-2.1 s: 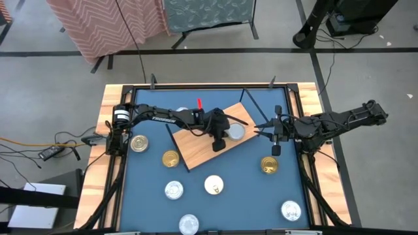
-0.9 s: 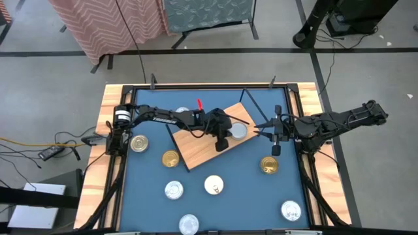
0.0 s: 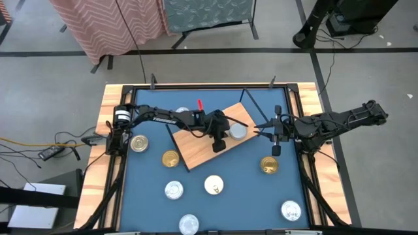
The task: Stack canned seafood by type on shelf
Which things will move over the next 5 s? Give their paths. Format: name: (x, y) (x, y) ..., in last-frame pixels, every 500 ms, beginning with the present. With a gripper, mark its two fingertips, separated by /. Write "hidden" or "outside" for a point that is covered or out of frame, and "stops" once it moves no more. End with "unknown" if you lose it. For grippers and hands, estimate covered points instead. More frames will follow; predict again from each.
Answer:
robot's left gripper: (227, 136)/(227, 136) (230, 136)/(230, 136) (236, 135)/(236, 135) (238, 134)/(238, 134) (234, 135)/(234, 135) (204, 108)/(204, 108) (172, 120)/(172, 120) (175, 139)/(175, 139) (175, 164)/(175, 164) (169, 182)/(169, 182) (169, 182)/(169, 183)
robot's right gripper: (254, 132)/(254, 127) (253, 132)/(254, 127) (254, 132)/(254, 128) (254, 132)/(254, 128) (254, 132)/(254, 128) (254, 129)/(255, 125) (251, 146)/(250, 142) (238, 185)/(236, 181) (233, 200)/(231, 197) (230, 197)/(230, 197) (229, 186)/(229, 186)

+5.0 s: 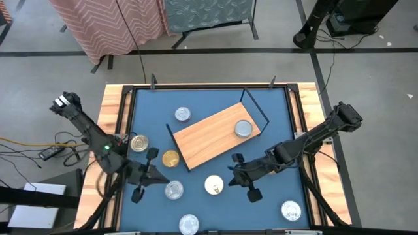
robot's left gripper: (169, 182)/(169, 183) (143, 166)/(142, 166) (139, 176)/(138, 176) (144, 175)/(144, 176) (166, 152)/(166, 152) (142, 137)/(142, 137) (141, 143)/(141, 144) (154, 147)/(154, 147) (157, 153)/(157, 153) (158, 157)/(158, 158) (158, 157)/(158, 157)
robot's right gripper: (229, 186)/(229, 186) (229, 185)/(229, 185) (229, 186)/(228, 186) (227, 186)/(227, 185) (226, 183)/(226, 183) (228, 182)/(228, 182) (229, 180)/(229, 179) (232, 185)/(232, 184) (229, 193)/(229, 192) (224, 180)/(224, 180) (221, 188)/(221, 188)

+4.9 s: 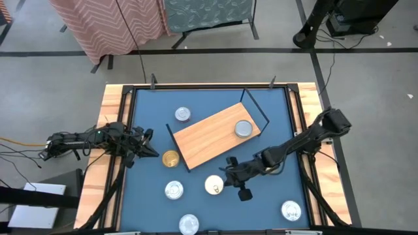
gold-lidded can with blue label: (214, 185) (214, 185) (214, 185) (214, 185) (219, 185) (227, 182) stops
robot's right gripper: (223, 186)/(223, 186) (219, 190)/(219, 190) (220, 186)/(220, 185) (222, 184)/(222, 184) (225, 180)/(225, 180) (232, 178)/(231, 177) (239, 171)/(239, 171) (243, 193)/(242, 190) (233, 183)/(233, 181) (231, 190)/(235, 177) (228, 197)/(233, 184)

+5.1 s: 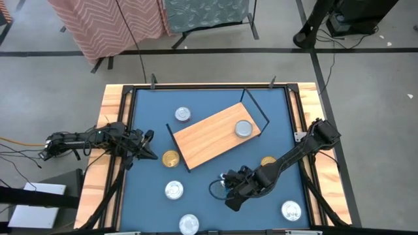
gold-lidded can with blue label: (226, 181) (223, 178) (222, 178) (221, 179) (221, 179) (224, 167) (227, 154) (229, 149) (225, 144) stops
robot's right gripper: (226, 195)/(232, 183) (220, 186)/(227, 175) (220, 184)/(226, 174) (221, 183)/(226, 175) (221, 186)/(225, 177) (224, 181)/(227, 172) (229, 161)/(231, 153) (230, 155)/(232, 147) (226, 152)/(227, 144) stops

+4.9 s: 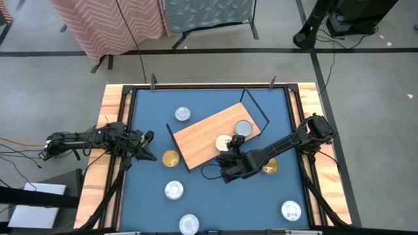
gold-lidded can with blue label: (224, 143) (224, 143) (223, 136) (223, 133) (223, 132) (223, 132) (223, 131) (224, 126) (226, 122) (228, 118) (230, 116)
robot's right gripper: (226, 153)/(228, 143) (224, 152)/(227, 142) (224, 143)/(226, 137) (225, 133)/(226, 129) (220, 138)/(221, 138) (219, 149)/(219, 149) (217, 145)/(217, 145) (218, 136)/(218, 136) (219, 129)/(219, 129) (223, 123)/(224, 123) (213, 123)/(213, 123)

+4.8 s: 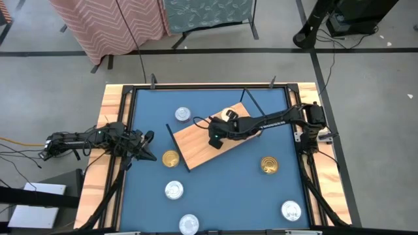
robot's left gripper: (156, 161)/(156, 161) (156, 160)/(156, 160) (157, 160)/(156, 160) (157, 160)/(156, 160) (147, 155)/(147, 155) (139, 141)/(139, 142) (129, 147)/(128, 147) (139, 158)/(139, 158) (139, 165)/(139, 165) (139, 182)/(139, 182) (145, 195)/(145, 195)
robot's right gripper: (216, 126)/(216, 126) (214, 117)/(214, 116) (220, 116)/(220, 116) (222, 116)/(222, 116) (216, 115)/(216, 115) (245, 134)/(245, 134) (254, 164)/(254, 164) (261, 184)/(261, 183) (237, 212)/(236, 212) (236, 208)/(236, 208) (236, 207)/(236, 207)

